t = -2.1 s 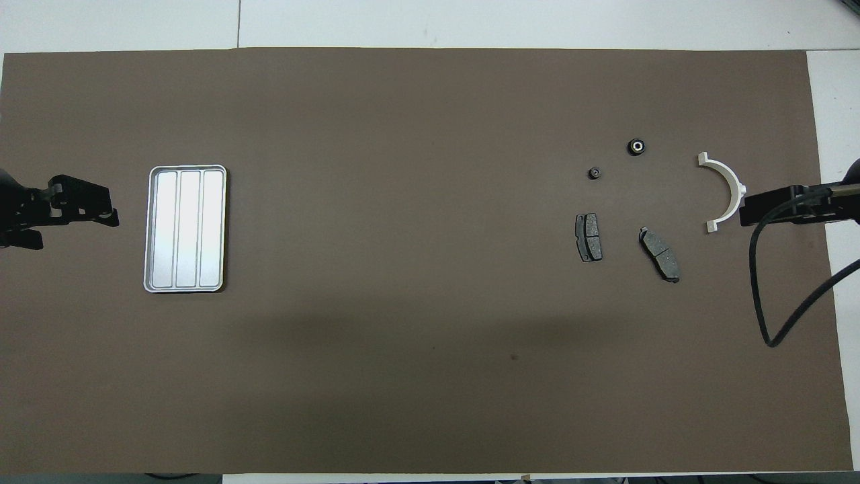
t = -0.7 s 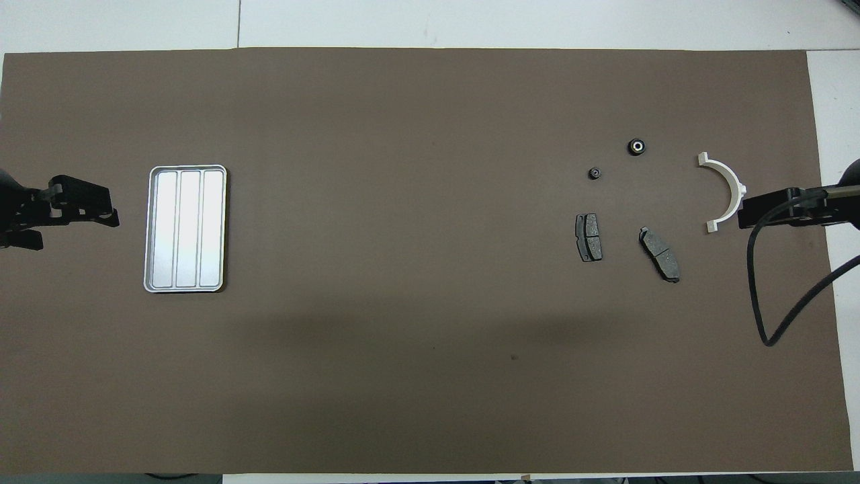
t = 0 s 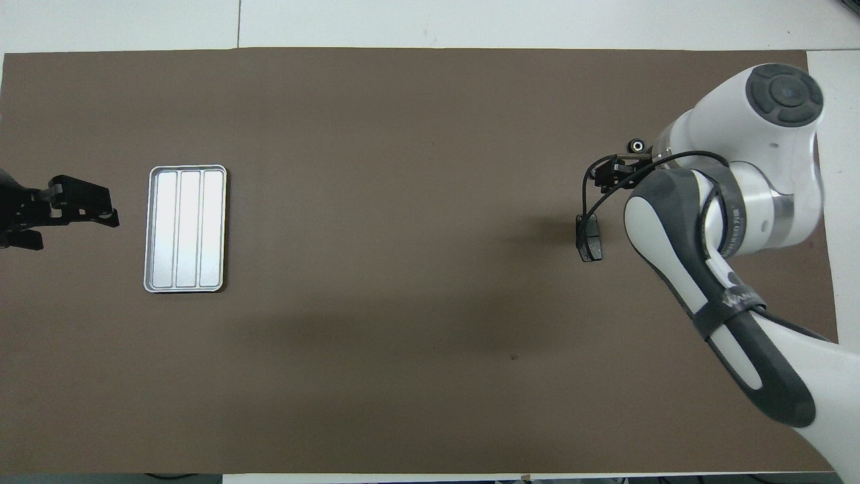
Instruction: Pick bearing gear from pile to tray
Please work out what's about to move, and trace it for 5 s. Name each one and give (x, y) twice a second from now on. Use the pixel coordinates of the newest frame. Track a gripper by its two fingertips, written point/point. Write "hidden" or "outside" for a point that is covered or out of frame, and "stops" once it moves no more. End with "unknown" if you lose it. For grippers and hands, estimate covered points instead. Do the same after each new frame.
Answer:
robot's right gripper: (657, 193)/(605, 188) (631, 186)/(584, 180) (625, 180)/(580, 175) (622, 181)/(582, 175) (605, 181)/(592, 178) (604, 182)/(593, 179) (633, 169)/(620, 167) (533, 198)/(518, 193) (418, 237)/(407, 229) (389, 259)/(380, 251) (386, 263)/(377, 256)

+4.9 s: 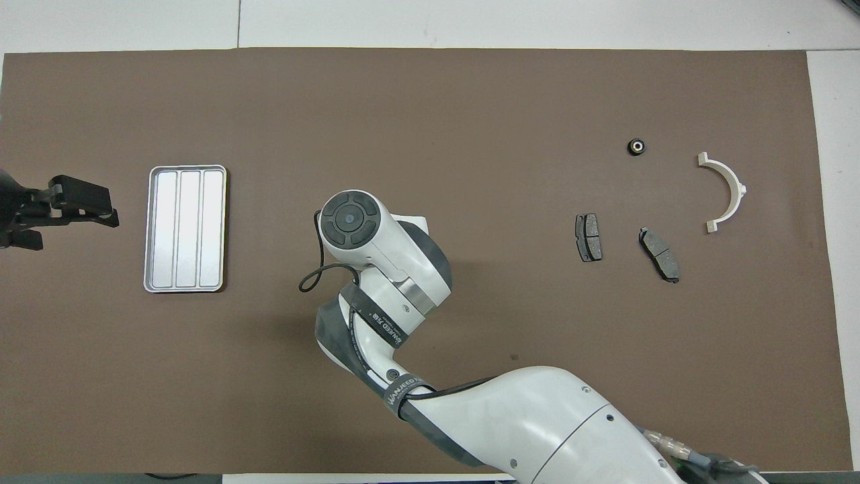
robot's left gripper: (110, 218)/(38, 240) (110, 218)/(38, 240) (110, 218)/(38, 240) (174, 213)/(105, 234) (336, 206)/(282, 228) (390, 217)/(348, 238) (404, 244)/(374, 260) (400, 246)/(375, 260) (398, 247)/(376, 259) (375, 253)/(364, 258) (233, 230)/(220, 231)
robot's right gripper: (385, 263)/(377, 256) (395, 267)/(375, 250) (451, 225)/(410, 193) (653, 145)/(590, 140) (739, 136)/(680, 139) (693, 152)/(642, 151) (674, 154)/(626, 150) (668, 155)/(621, 150) (656, 156)/(625, 152) (650, 154)/(634, 152) (656, 160)/(639, 158)

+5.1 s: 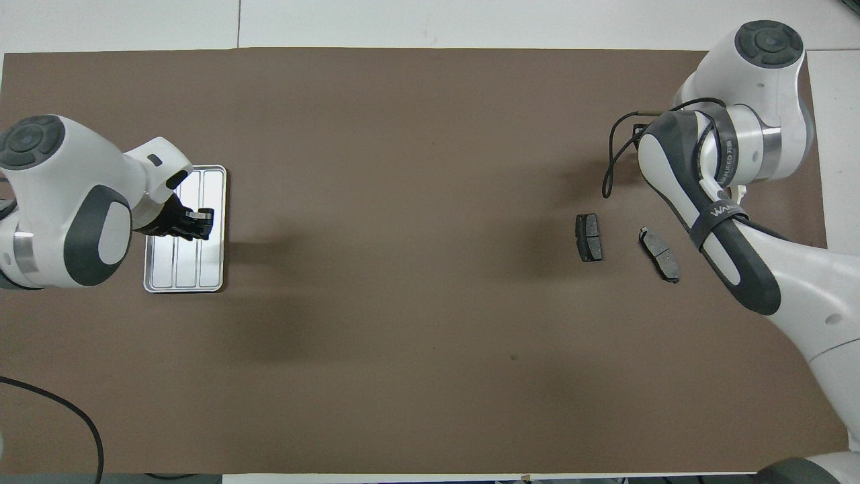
robot's left gripper: (207, 232)/(194, 232) (191, 252)/(180, 252) (184, 261)/(173, 261) (188, 263)/(176, 263) (197, 263)/(164, 263) (203, 236)/(156, 241) (271, 223)/(225, 237) (386, 224)/(343, 245) (405, 233)/(366, 252) (399, 236)/(365, 252) (385, 241)/(370, 249)
robot's right gripper: (662, 157)/(645, 155) (671, 159)/(649, 159) (503, 216)/(482, 207) (399, 258)/(384, 246) (385, 261)/(372, 251) (394, 261)/(372, 243) (441, 213)/(401, 181) (563, 159)/(512, 141) (649, 141)/(595, 135) (722, 141)/(661, 145) (792, 192)/(721, 198)

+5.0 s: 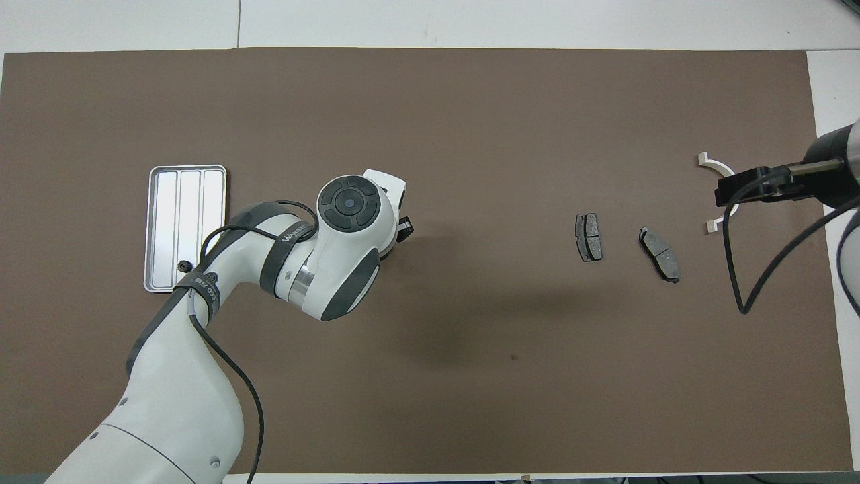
robot's left gripper: (386, 242)/(371, 249) (265, 203)/(247, 208) (191, 199)/(174, 201) (197, 201)/(180, 202) (198, 202)/(179, 203) (177, 204)/(125, 207) (106, 239)/(39, 245) (115, 241)/(47, 246) (106, 227)/(38, 233) (100, 225)/(30, 231) (112, 226)/(42, 230)
robot's right gripper: (790, 190)/(719, 196) (818, 216)/(742, 222) (815, 219)/(740, 225) (813, 213)/(738, 219) stops

